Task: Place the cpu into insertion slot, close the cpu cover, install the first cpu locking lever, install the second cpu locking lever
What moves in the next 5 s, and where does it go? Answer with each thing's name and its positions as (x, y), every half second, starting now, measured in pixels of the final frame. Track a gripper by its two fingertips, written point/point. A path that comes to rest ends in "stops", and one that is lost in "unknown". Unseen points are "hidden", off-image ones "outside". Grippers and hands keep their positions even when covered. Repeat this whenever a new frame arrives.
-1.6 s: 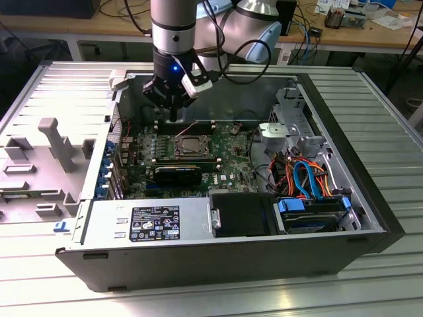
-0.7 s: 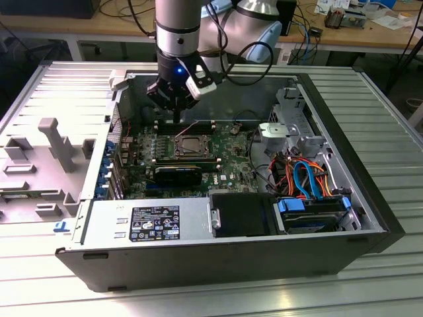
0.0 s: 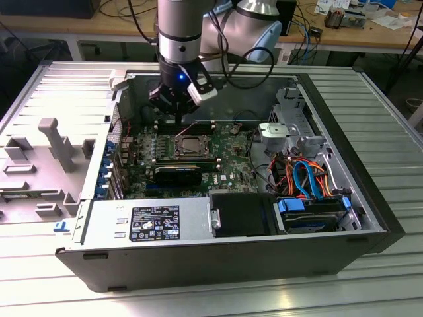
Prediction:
gripper: (178, 125)/(178, 125) (179, 125)/(179, 125) (179, 126)/(179, 126) (179, 127)/(179, 127) (180, 129)/(179, 129) (180, 130)/(180, 130) (181, 131)/(180, 131) (183, 132)/(183, 132) (185, 133)/(185, 133) (189, 133)/(188, 133) (191, 133)/(190, 133)

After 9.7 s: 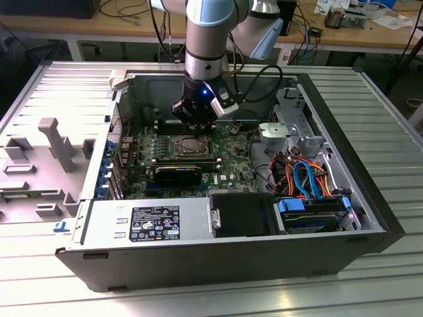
gripper: (197, 134)/(196, 135) (197, 131)/(196, 131) (197, 132)/(197, 132) (198, 136)/(197, 136) (198, 140)/(198, 140) (199, 144)/(198, 144) (199, 143)/(198, 143) (199, 139)/(198, 139) stops

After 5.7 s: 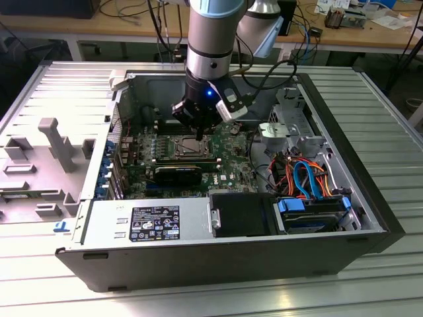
gripper: (199, 137)/(199, 137) (200, 140)/(199, 140) (201, 143)/(200, 143) (202, 146)/(201, 146) (202, 149)/(201, 149) (202, 150)/(201, 150) (202, 151)/(201, 151) stops

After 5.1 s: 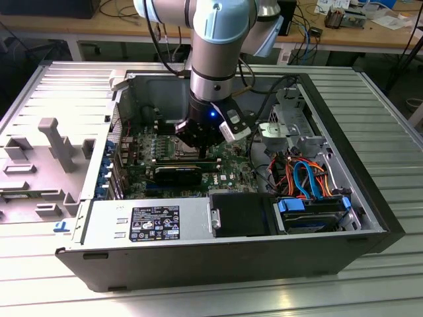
gripper: (202, 155)/(201, 155) (202, 156)/(201, 156) (198, 156)/(198, 156) (194, 156)/(193, 156) (190, 156)/(189, 157) (186, 157)/(186, 157) (182, 157)/(181, 157) (177, 157)/(177, 157) (176, 155)/(175, 156) (175, 158)/(175, 158) (175, 154)/(175, 154)

